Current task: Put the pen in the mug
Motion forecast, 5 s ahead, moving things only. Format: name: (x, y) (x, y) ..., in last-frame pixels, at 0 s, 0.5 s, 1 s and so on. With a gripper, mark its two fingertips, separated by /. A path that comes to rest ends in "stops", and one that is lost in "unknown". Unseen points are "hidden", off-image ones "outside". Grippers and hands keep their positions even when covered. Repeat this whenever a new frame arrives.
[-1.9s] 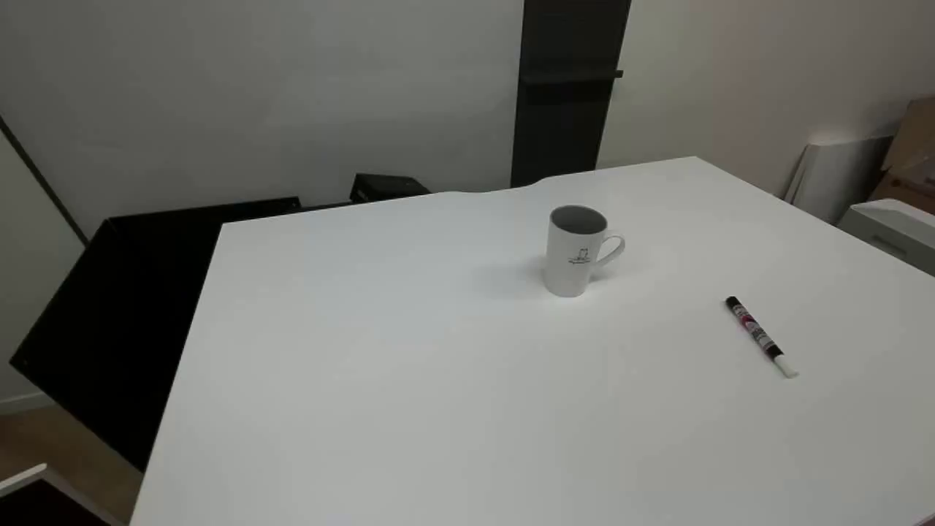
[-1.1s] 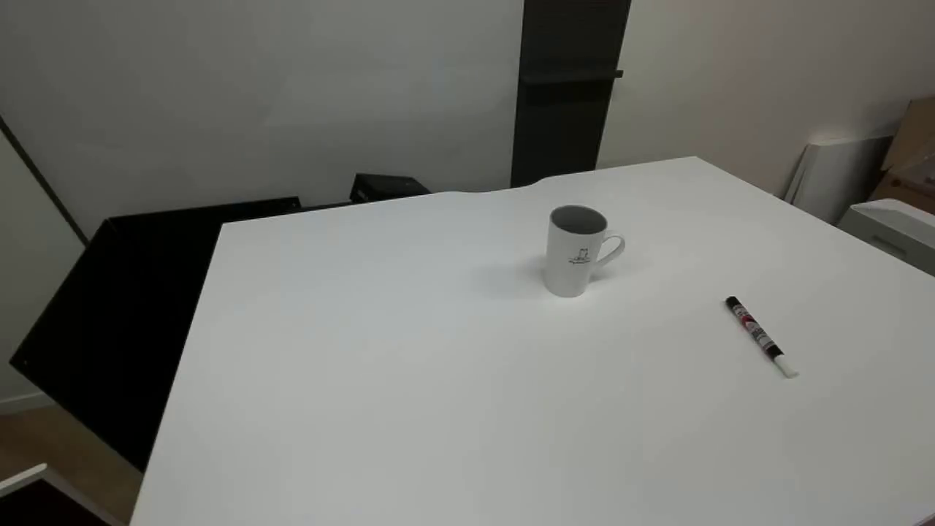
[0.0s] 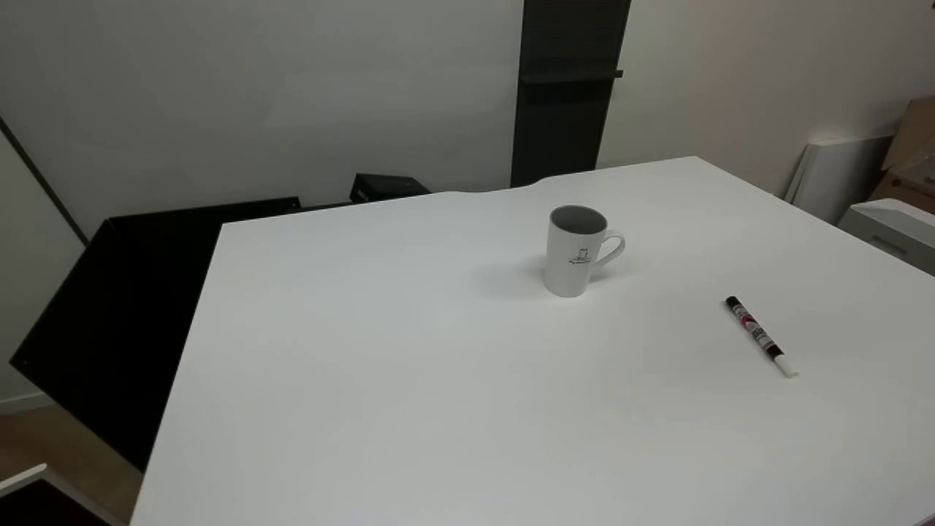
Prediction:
gripper: outside outside/(855, 87) (896, 150)/(814, 156) (872, 222)/(794, 224) (864, 265)/(792, 269) (865, 269)/(793, 274) (870, 297)/(797, 300) (853, 321)/(784, 322) (831, 332)/(767, 335) (811, 334)/(751, 339) (806, 341)/(746, 346)

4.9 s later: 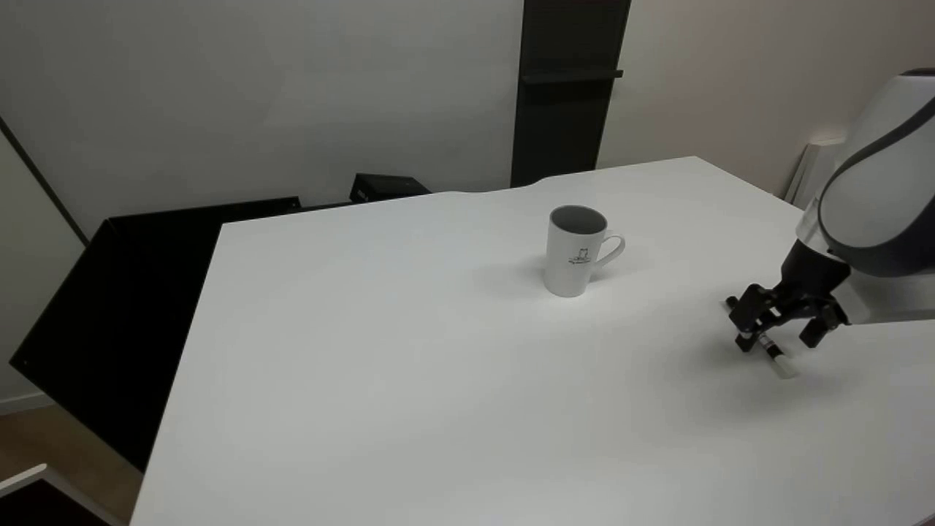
black and white marker pen: (761, 336) (761, 336) (771, 334) (780, 330) (776, 300) (793, 254) (803, 198) (751, 157) (664, 152) (625, 166) (617, 167)
gripper: (806, 340)/(746, 345) (798, 348)/(747, 352) (783, 351)/(758, 352) (802, 342)/(782, 342) (793, 312)/(771, 311) (807, 269)/(781, 268) (842, 190)/(812, 186) (764, 154)/(742, 144) (672, 153)/(654, 143) (631, 167)/(614, 157) (624, 168)/(608, 159)

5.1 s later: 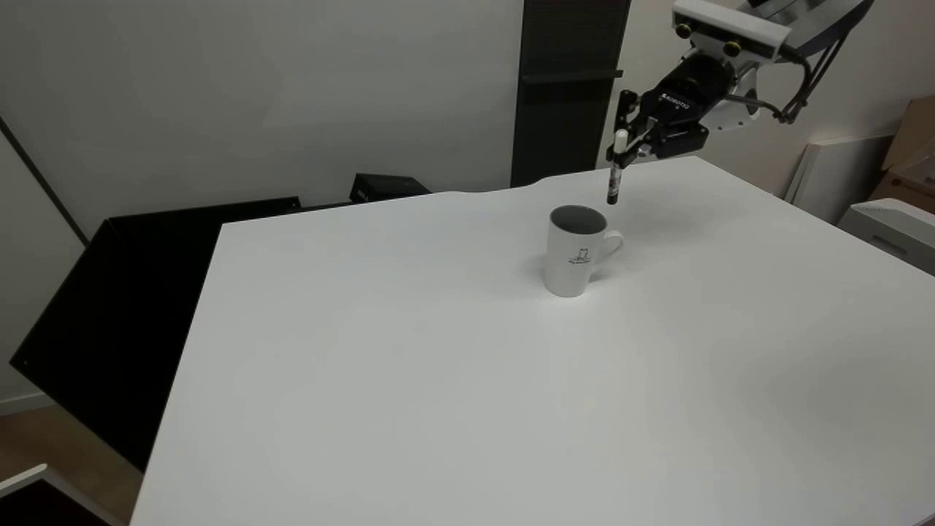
black and white marker pen: (617, 167) (620, 163) (623, 161) (628, 161) (630, 161) (631, 161) (631, 161) (631, 161) (627, 165) (612, 179) (598, 192)
gripper: (624, 168)/(608, 158) (628, 163)/(611, 153) (633, 160)/(615, 150) (638, 160)/(619, 150) (639, 160)/(620, 151) (642, 160)/(623, 150) (643, 160)/(624, 150) (643, 160)/(624, 151) (637, 165)/(618, 155) (614, 181)/(596, 170) (607, 195)/(590, 184)

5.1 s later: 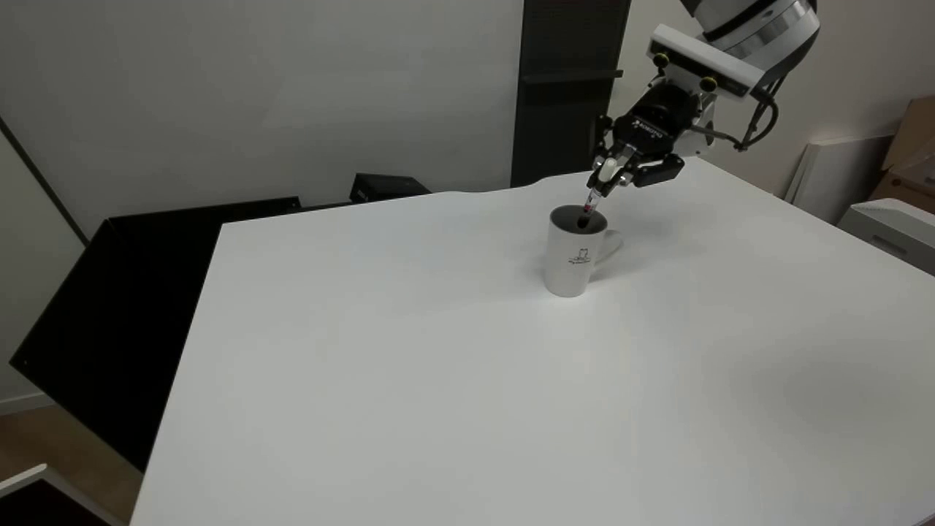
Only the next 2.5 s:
gripper: (607, 197)/(590, 186) (605, 209)/(578, 190) (608, 231)/(556, 198) (597, 257)/(533, 239) (578, 269)/(512, 268) (568, 287)/(504, 291)

